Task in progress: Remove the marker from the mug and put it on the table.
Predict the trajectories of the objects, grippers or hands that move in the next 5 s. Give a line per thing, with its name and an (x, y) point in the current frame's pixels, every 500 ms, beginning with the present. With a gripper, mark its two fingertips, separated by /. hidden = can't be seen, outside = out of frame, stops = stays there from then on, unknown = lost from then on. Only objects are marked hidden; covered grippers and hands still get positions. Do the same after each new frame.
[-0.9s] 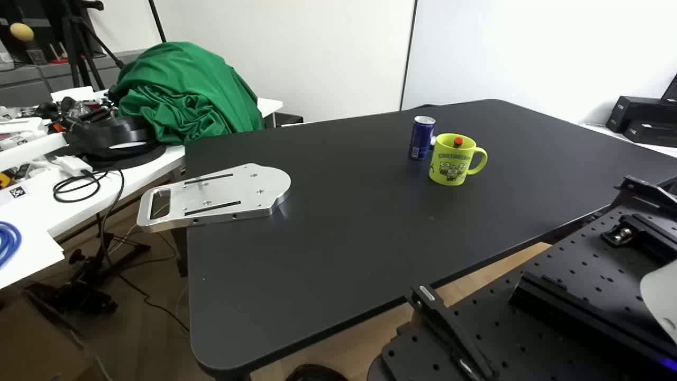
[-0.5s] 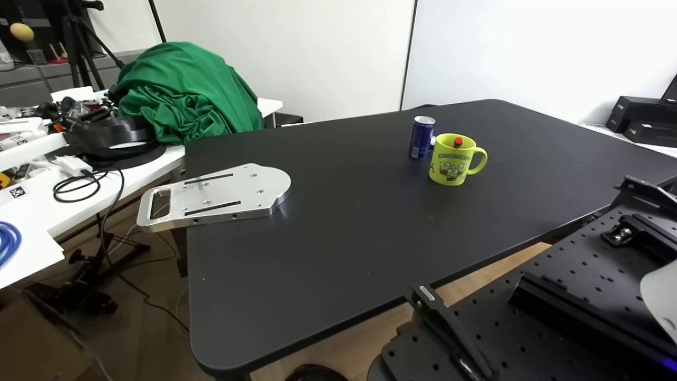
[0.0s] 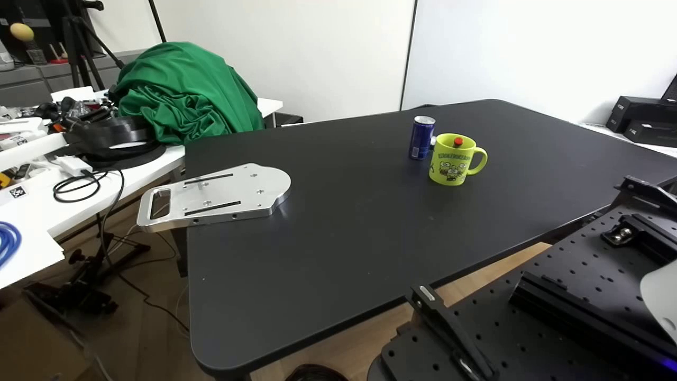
marker with red ends: (450, 160) (450, 160) (450, 160) (450, 160) (450, 160) (450, 160) (450, 160) (446, 158) (422, 139) (392, 115) (366, 100)
gripper: outside outside outside/(485, 10) (502, 76)/(471, 90) (487, 115)/(452, 130) (480, 132)/(444, 145) (474, 145)/(445, 155) (460, 147)/(450, 150) (450, 126)/(441, 128) (433, 71)/(422, 72) (374, 93)/(364, 93)

